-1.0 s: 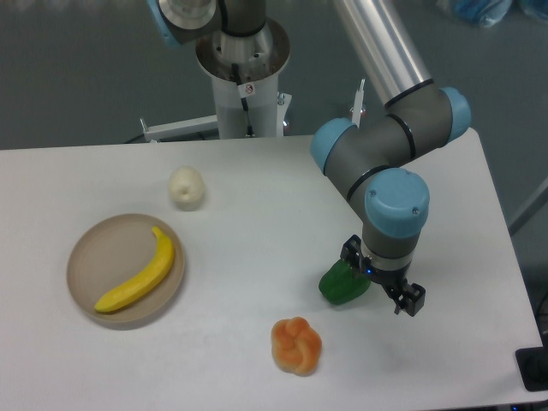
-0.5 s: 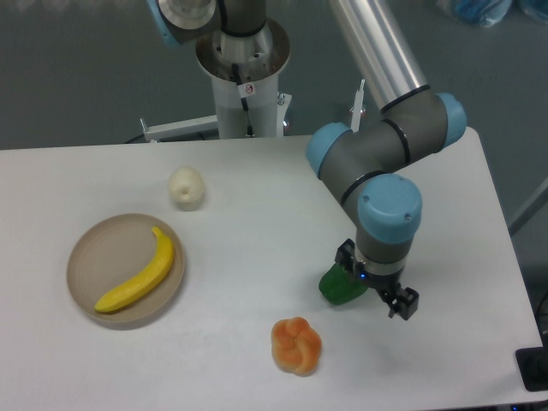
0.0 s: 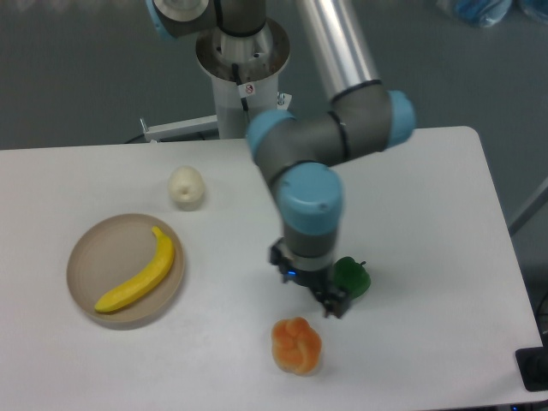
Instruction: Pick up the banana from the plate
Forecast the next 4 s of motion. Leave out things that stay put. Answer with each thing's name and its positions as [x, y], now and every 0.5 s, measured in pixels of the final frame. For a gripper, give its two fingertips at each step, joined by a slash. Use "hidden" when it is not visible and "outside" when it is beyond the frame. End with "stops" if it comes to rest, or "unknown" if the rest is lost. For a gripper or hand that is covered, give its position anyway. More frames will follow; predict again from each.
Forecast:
yellow banana: [143, 278] [143, 278] [143, 278] [142, 278] [139, 276] [133, 276] [199, 290] [302, 278] [370, 283]
gripper: [326, 313]/[287, 281] [230, 293]/[196, 262] [179, 290]/[149, 259] [160, 295]/[132, 264] [144, 285]/[134, 274] [131, 281]/[126, 276] [203, 292]/[196, 288] [309, 282]/[301, 277] [378, 286]/[370, 281]

